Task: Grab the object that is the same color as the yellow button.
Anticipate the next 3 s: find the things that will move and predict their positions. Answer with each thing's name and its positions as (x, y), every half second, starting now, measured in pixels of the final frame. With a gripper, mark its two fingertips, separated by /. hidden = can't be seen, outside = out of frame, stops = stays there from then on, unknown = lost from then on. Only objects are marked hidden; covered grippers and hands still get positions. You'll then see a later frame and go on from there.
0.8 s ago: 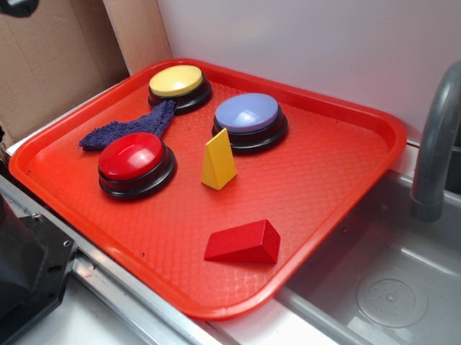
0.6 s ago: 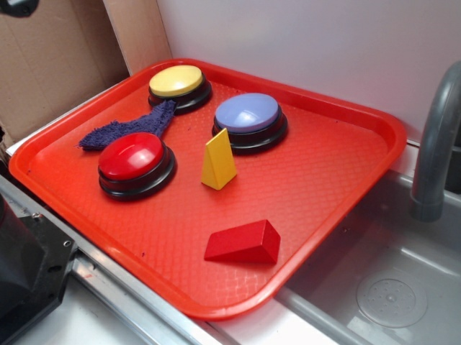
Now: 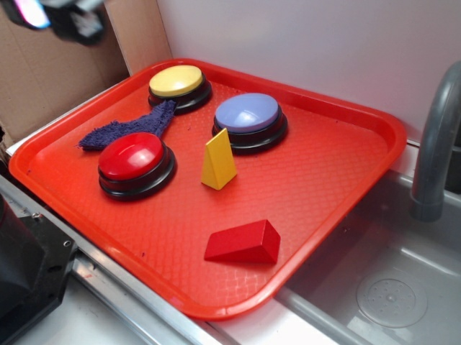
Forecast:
yellow wedge block: (219, 162) (219, 162) (219, 162) (220, 162) (215, 165) (199, 95) (189, 52)
robot's right gripper: (48, 32)/(89, 42) (130, 89)/(179, 99) (184, 144)/(234, 161) (202, 160)/(250, 176) (211, 161)/(236, 170) (203, 113)/(225, 121) (165, 13)/(187, 16)

